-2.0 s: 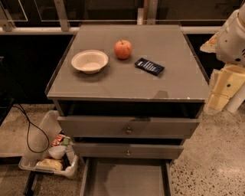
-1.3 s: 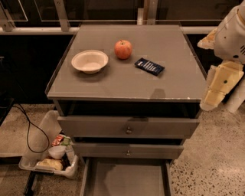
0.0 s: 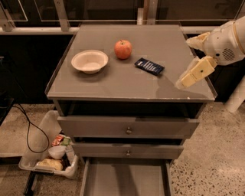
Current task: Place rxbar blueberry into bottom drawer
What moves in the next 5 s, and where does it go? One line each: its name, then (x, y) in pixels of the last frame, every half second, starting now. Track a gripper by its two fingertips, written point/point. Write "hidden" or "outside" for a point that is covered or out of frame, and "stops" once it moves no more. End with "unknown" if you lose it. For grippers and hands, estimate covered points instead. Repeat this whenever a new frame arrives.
robot gripper: (178, 86)/(186, 41) (174, 84)/(183, 42) (163, 80)/(176, 45) (155, 75)/(170, 47) (148, 73)/(165, 48) (145, 77)/(162, 52) (143, 79)/(160, 55) (143, 76)/(155, 60) (145, 72)/(150, 64) stops

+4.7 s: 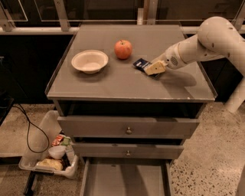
dark blue snack bar: (147, 68) (148, 69) (150, 68) (156, 71) (167, 84) (178, 96) (182, 105) (180, 112) (172, 121) (163, 140) (158, 148)
robot gripper: (145, 72)/(150, 64) (146, 73)/(151, 65) (149, 73)/(154, 63) (156, 77)/(161, 65) (167, 91)/(172, 77) (178, 105)/(184, 89) (181, 114)/(187, 98) (179, 122)/(185, 105) (172, 130)/(178, 114) (162, 149)/(169, 133) (158, 157)/(164, 141)

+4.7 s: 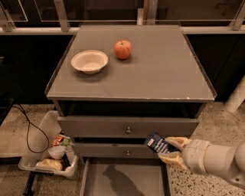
dark blue snack bar: (160, 146) (158, 149) (156, 152) (154, 154) (152, 155) (149, 162) (145, 167) (143, 171) (142, 174) (141, 174) (140, 173)
robot gripper: (159, 155)/(166, 139) (157, 158)/(163, 142) (155, 161)/(161, 146) (154, 162)/(159, 148) (152, 163)/(157, 149) (147, 170)/(153, 157) (144, 175)/(149, 163) (141, 178)/(147, 166) (140, 180)/(146, 169) (140, 179)/(146, 169) (139, 179)/(145, 169)

